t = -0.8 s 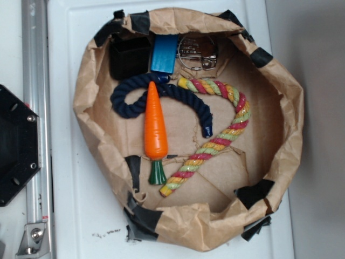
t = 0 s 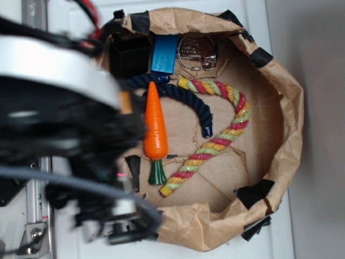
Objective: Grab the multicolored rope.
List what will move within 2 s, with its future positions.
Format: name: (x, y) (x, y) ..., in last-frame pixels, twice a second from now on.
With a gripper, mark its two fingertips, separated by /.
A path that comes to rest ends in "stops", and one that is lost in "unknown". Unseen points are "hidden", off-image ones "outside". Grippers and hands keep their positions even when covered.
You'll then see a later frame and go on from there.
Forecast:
multicolored rope: (217, 133) (217, 133) (214, 126) (211, 118) (208, 110)
orange toy carrot: (156, 134) (156, 134) (151, 133) (144, 132) (138, 131)
dark blue rope: (160, 97) (160, 97) (155, 95) (148, 93) (142, 91)
black robot gripper: (108, 121)/(111, 173) (175, 106)/(186, 155) (192, 101)/(201, 142) (197, 99)/(203, 130) (201, 97)/(204, 119)

